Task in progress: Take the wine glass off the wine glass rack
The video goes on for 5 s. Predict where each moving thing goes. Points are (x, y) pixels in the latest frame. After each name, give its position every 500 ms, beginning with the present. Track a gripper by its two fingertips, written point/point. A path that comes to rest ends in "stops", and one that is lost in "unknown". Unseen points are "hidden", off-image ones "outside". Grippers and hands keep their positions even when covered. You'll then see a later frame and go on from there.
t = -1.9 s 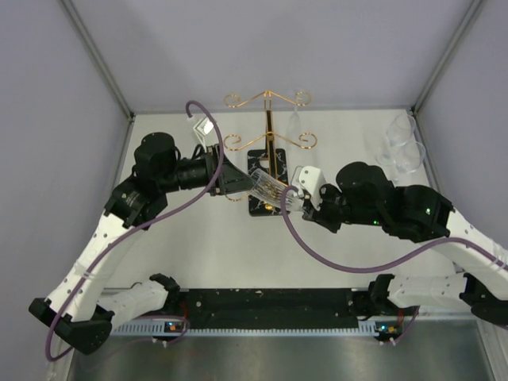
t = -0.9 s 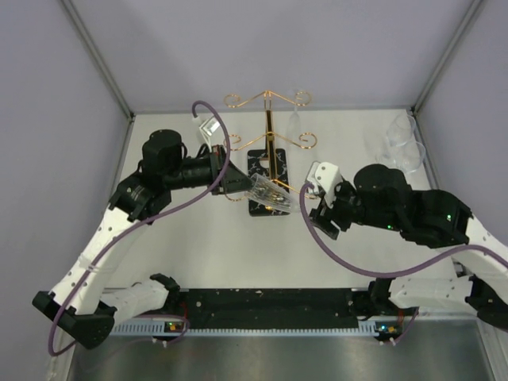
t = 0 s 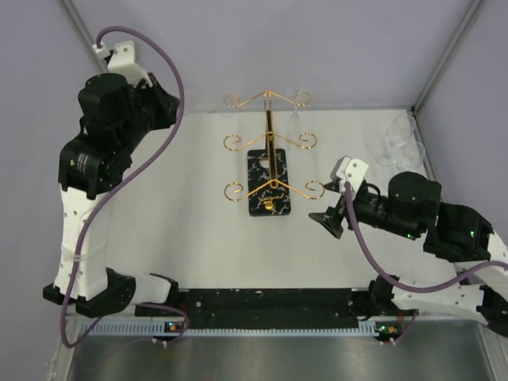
clear ribbed champagne flute: (189, 105) (160, 127) (175, 142) (186, 152) (190, 158) stops
robot's left gripper: (175, 101)/(176, 100) (152, 127)/(152, 126) (165, 138)/(166, 138) (175, 153)/(175, 153) (177, 157)/(178, 157) (176, 159)/(182, 158) (176, 153)/(184, 151) (175, 146)/(183, 144) (180, 146)/(190, 143) (193, 152)/(204, 149) (199, 158)/(209, 156)
robot's right gripper: (309, 213)/(323, 186) (297, 210)/(313, 185) (294, 198)/(314, 181) (286, 203)/(305, 190) (283, 202)/(302, 189) (282, 202)/(301, 190) (282, 203)/(301, 190) (282, 200)/(302, 189) (295, 146)/(321, 142) (302, 96)/(326, 99) (300, 77)/(319, 83)

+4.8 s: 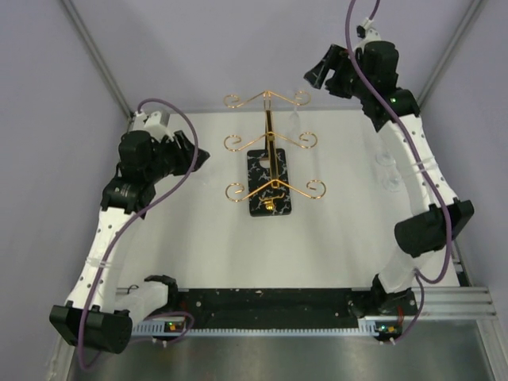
clear ribbed champagne flute: (294, 122) (294, 122) (294, 122) (295, 122) (300, 120) (305, 117) (308, 113) (312, 108) (301, 108) (293, 104) (308, 109)
robot's left gripper: (197, 156)/(207, 154) (202, 163)/(212, 162) (204, 165)/(214, 163) stops
robot's right gripper: (305, 77)/(325, 83) (297, 83)/(312, 87) (294, 83)/(305, 87) (290, 82)/(299, 86) (289, 84)/(295, 88) (293, 92)/(294, 93) (296, 90)/(296, 90) (300, 89)/(301, 89) (290, 92)/(291, 92) (285, 83)/(285, 83) (303, 84)/(303, 84)

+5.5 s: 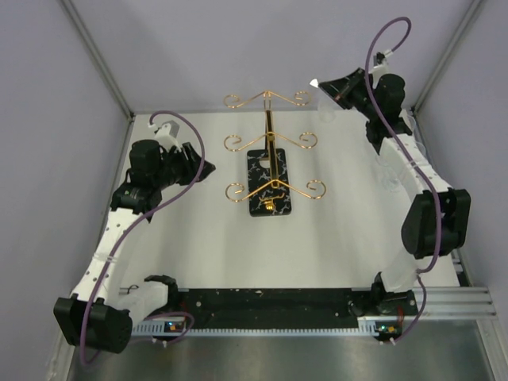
clear ribbed champagne flute: (325, 105) (325, 105) (323, 105) (286, 127) (251, 138) (234, 137) (228, 137) (224, 137) (225, 133) (228, 133) (236, 179)
robot's left gripper: (204, 168)/(213, 166) (197, 164)/(211, 163) (207, 159)/(219, 157) (222, 161)/(223, 159) (224, 162)/(222, 160) (228, 166)/(226, 163) (234, 168)/(233, 165) (238, 168)/(237, 166) (239, 166)/(239, 165) (241, 170)/(241, 170) (237, 219)/(237, 221)
robot's right gripper: (321, 85)/(321, 85) (338, 80)/(338, 80) (333, 103)/(333, 102) (304, 168)/(304, 167) (256, 191)/(255, 190) (238, 186)/(238, 185) (228, 187)/(228, 186) (225, 189)/(225, 187) (227, 191)/(227, 185) (261, 192)/(266, 164) (270, 184)/(277, 158)

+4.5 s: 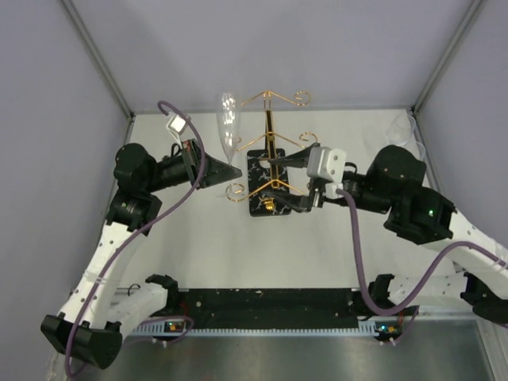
clear ribbed champagne flute: (229, 133) (236, 182) (241, 215) (242, 221) (242, 224) (244, 225) (247, 223) (251, 221) (235, 205) (216, 190) (207, 187)
robot's left gripper: (241, 171)/(241, 171) (236, 222)/(236, 223) (235, 251)/(234, 253) (235, 259)/(234, 261) (234, 259)/(234, 261) (234, 260)/(234, 262) (233, 252)/(233, 260) (226, 226)/(232, 243) (180, 194)/(196, 202) (156, 188)/(174, 190) (154, 189)/(173, 190)
robot's right gripper: (262, 189)/(268, 162) (270, 184)/(277, 159) (281, 203)/(282, 176) (263, 214)/(262, 192) (263, 224)/(260, 207) (254, 225)/(252, 214) (253, 228)/(253, 227) (262, 224)/(262, 223) (238, 213)/(238, 211) (203, 189)/(204, 188) (205, 189)/(205, 188)

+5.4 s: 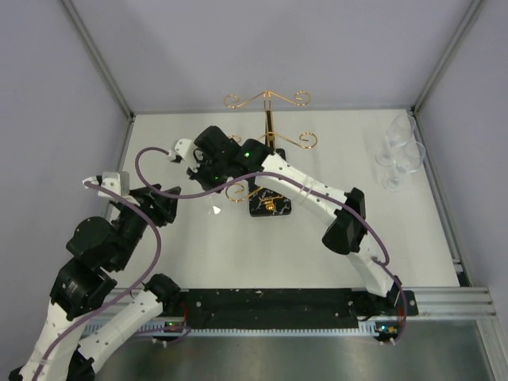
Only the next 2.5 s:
robot's left gripper: (160, 184)/(179, 186) (165, 183)/(184, 185) (165, 183)/(184, 185) (162, 183)/(181, 185) (154, 182)/(173, 183) (149, 176)/(181, 178)
robot's right gripper: (206, 187)/(206, 186) (206, 185)/(206, 184) (205, 188)/(207, 182) (201, 187)/(206, 178) (194, 172)/(201, 157) (222, 162)/(243, 131)

